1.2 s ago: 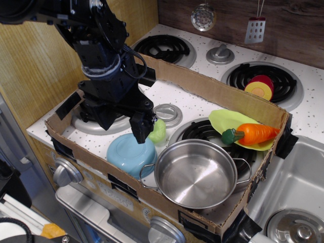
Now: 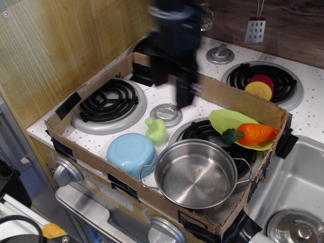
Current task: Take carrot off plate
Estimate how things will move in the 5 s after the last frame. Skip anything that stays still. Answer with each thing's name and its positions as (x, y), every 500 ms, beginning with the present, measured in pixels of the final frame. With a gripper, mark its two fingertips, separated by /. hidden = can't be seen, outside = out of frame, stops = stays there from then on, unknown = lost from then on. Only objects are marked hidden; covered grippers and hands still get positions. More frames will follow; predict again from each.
orange toy carrot: (251, 134) (251, 134) (250, 133) (248, 131) (246, 130) (245, 130) (235, 114) (214, 93) (179, 78) (173, 79) (167, 79)
black robot gripper: (158, 85)/(182, 107) (203, 92)/(232, 119) (214, 106)/(245, 131) (217, 121)/(248, 143) (219, 137)/(252, 155) (220, 133)/(243, 150) (212, 118)/(234, 133) (194, 96)/(211, 110) (164, 76)/(167, 90) (156, 77)/(159, 90) (149, 77)/(151, 90)

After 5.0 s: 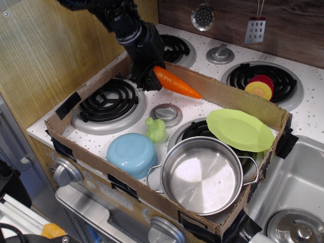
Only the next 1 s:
orange toy carrot: (167, 79) (167, 88) (171, 88)
black robot gripper: (149, 77)/(151, 90) (151, 74)/(149, 90) (158, 65)/(157, 83)

